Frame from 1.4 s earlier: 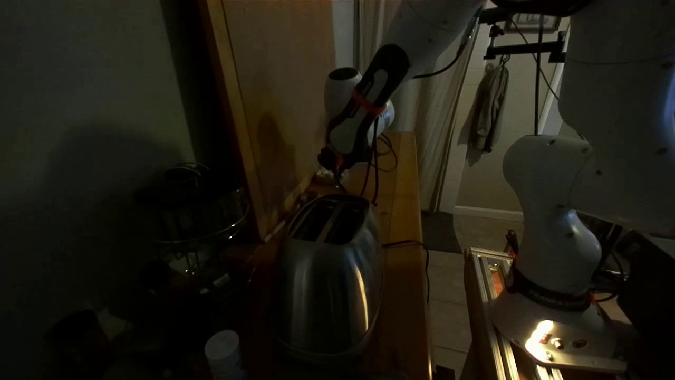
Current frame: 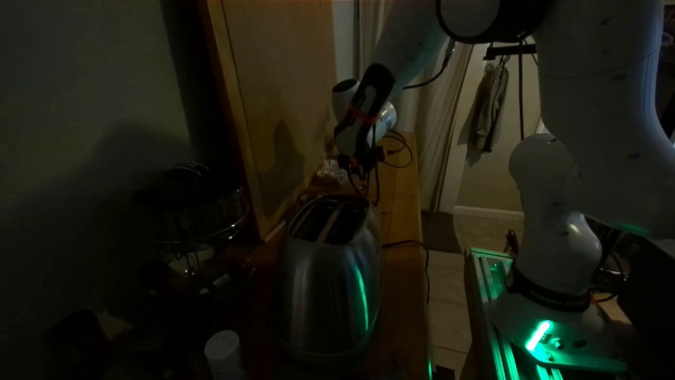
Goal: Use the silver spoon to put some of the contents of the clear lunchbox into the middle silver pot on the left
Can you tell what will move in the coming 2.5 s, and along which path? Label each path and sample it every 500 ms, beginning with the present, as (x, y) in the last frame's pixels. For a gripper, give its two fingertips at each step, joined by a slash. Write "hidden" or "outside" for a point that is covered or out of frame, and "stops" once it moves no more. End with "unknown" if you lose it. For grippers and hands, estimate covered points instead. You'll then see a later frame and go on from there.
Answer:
gripper: (364, 176)/(361, 177) (365, 183)/(362, 184) (365, 184)/(362, 184) (373, 180)/(359, 182) (377, 163)/(353, 168) (379, 150)/(356, 158)

